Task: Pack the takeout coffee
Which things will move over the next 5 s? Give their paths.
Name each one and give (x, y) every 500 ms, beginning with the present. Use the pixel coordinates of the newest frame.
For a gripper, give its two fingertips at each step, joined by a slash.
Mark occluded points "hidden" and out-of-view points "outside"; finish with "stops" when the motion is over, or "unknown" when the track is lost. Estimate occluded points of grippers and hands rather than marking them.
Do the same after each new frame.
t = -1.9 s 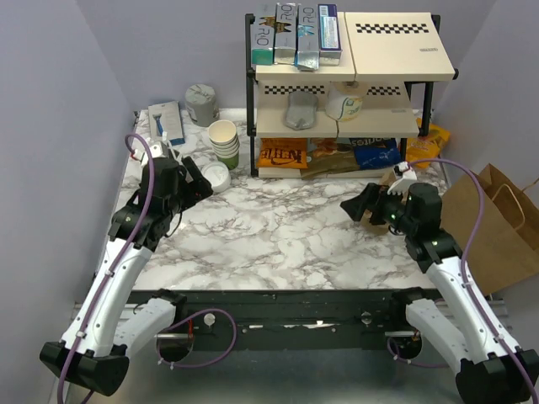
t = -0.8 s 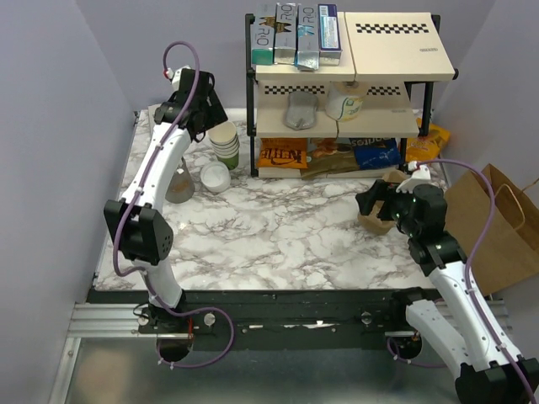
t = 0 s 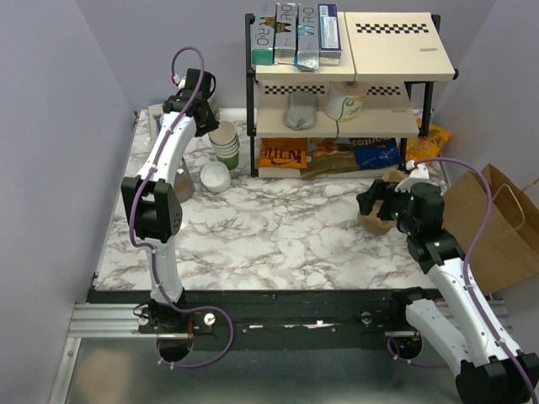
green paper cup: (223, 137) (223, 137) (223, 136) (222, 128) (219, 113) (219, 158) (219, 203) (230, 224) (272, 227) (296, 232) (297, 234)
robot's left gripper: (204, 132)/(210, 130) (206, 134)/(208, 133) (208, 135)/(208, 135) (209, 131)/(209, 131) (202, 110)/(202, 110) (192, 159)/(192, 159) (206, 215)/(206, 215) (210, 223)/(210, 223) (263, 222)/(263, 222) (283, 225)/(284, 225) (262, 212)/(290, 211)
robot's right gripper: (360, 195)/(386, 197) (360, 195)/(386, 197) (359, 196)/(386, 198) (359, 196)/(385, 198) (360, 194)/(387, 196) (364, 193)/(391, 198) (366, 198)/(392, 206) (358, 201)/(384, 207) (355, 204)/(380, 209) (358, 206)/(383, 210) (359, 206)/(385, 210)

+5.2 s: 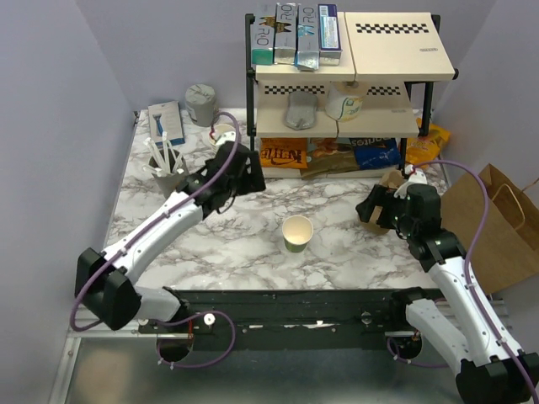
robot's left gripper: (235, 185)/(263, 181) (224, 164)/(237, 163) (225, 166)/(230, 165) (226, 168)/(227, 168) (225, 168)/(225, 168) (225, 167)/(225, 167) (223, 163)/(223, 163) (223, 164)/(223, 164) stops
robot's right gripper: (358, 206)/(383, 211) (356, 208)/(381, 211) (357, 207)/(382, 211) (357, 207)/(383, 211) (356, 208)/(382, 211) (356, 208)/(382, 211) (356, 208)/(382, 211) (348, 213)/(373, 212) stops

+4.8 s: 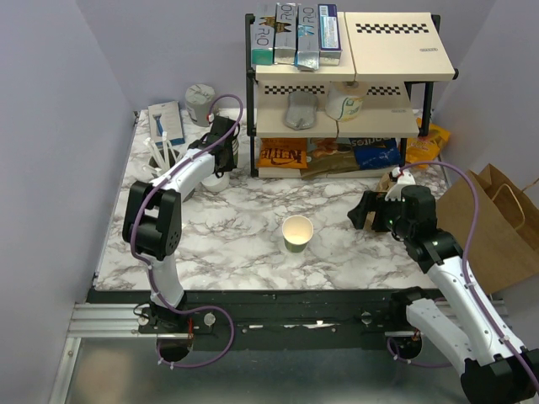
white plastic lid: (215, 175) (215, 175) (215, 175) (215, 175) (213, 177) (212, 178) (212, 178) (212, 178) (212, 179) (211, 182) (217, 189)
robot's left gripper: (223, 168)/(224, 168) (221, 166)/(224, 165) (222, 166)/(224, 166) (224, 165)/(224, 165) (221, 167)/(221, 167) (219, 162)/(221, 161) (186, 169)/(212, 157) (171, 180)/(196, 163) (172, 186)/(197, 168) stops
robot's right gripper: (350, 213)/(375, 213) (350, 213)/(375, 213) (350, 213)/(375, 213) (350, 213)/(375, 213) (349, 213)/(375, 213) (328, 218)/(352, 213) (243, 186)/(270, 179) (210, 171)/(233, 169) (207, 176)/(224, 175) (219, 182)/(225, 182) (232, 186)/(232, 186)

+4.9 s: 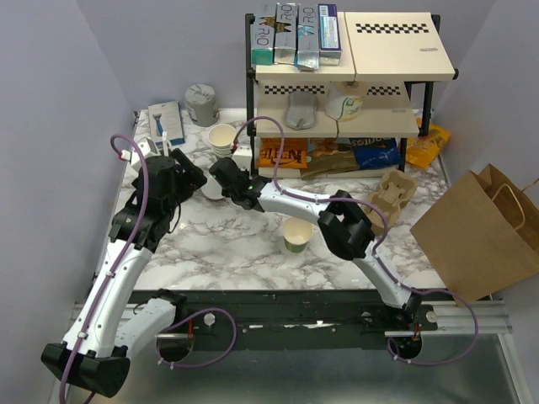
white plastic lid: (214, 187) (229, 198) (236, 199) (244, 200) (251, 201) (253, 202) (255, 192) (241, 185) (226, 178) (219, 178) (218, 181)
robot's left gripper: (174, 187)/(199, 169) (183, 189)/(207, 173) (193, 194)/(217, 179) (210, 191)/(231, 181) (232, 194)/(248, 192) (235, 195)/(249, 197) (225, 189)/(242, 186) (208, 190)/(231, 178) (200, 189)/(221, 175) (202, 191)/(216, 180) (206, 188)/(213, 183)
robot's right gripper: (229, 185)/(229, 185) (243, 197)/(244, 197) (240, 193)/(241, 193) (258, 196)/(258, 196) (260, 201)/(260, 201) (262, 201)/(262, 201) (266, 190)/(266, 190) (239, 174)/(239, 174) (232, 173)/(233, 173) (232, 174)/(232, 174) (230, 182)/(231, 182)

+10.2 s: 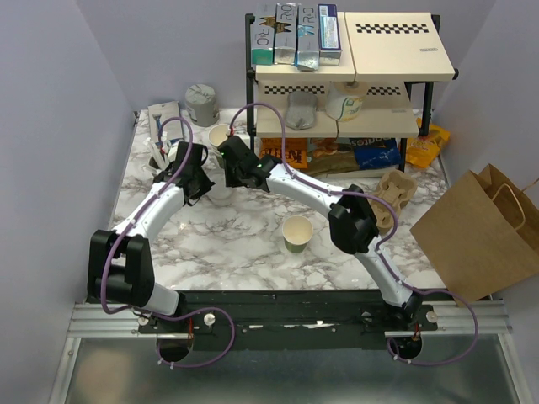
white plastic lid: (218, 184) (218, 185) (219, 185) (220, 182) (227, 184) (250, 213) (256, 223) (252, 222) (248, 222) (243, 221) (243, 221)
robot's left gripper: (206, 188)/(206, 188) (206, 189)/(206, 189) (204, 190)/(209, 187) (196, 191)/(214, 179) (198, 190)/(219, 176) (222, 202)/(239, 195) (240, 219)/(251, 217) (248, 223)/(250, 223) (247, 223)/(248, 222) (242, 227)/(243, 226) (241, 226)/(243, 225)
robot's right gripper: (227, 181)/(233, 180) (232, 184)/(233, 183) (233, 182)/(233, 182) (232, 178)/(232, 178) (244, 180)/(244, 180) (269, 212)/(269, 212) (270, 218)/(270, 218) (265, 219)/(270, 216) (256, 246)/(266, 220) (241, 242)/(246, 217) (240, 231)/(243, 220)

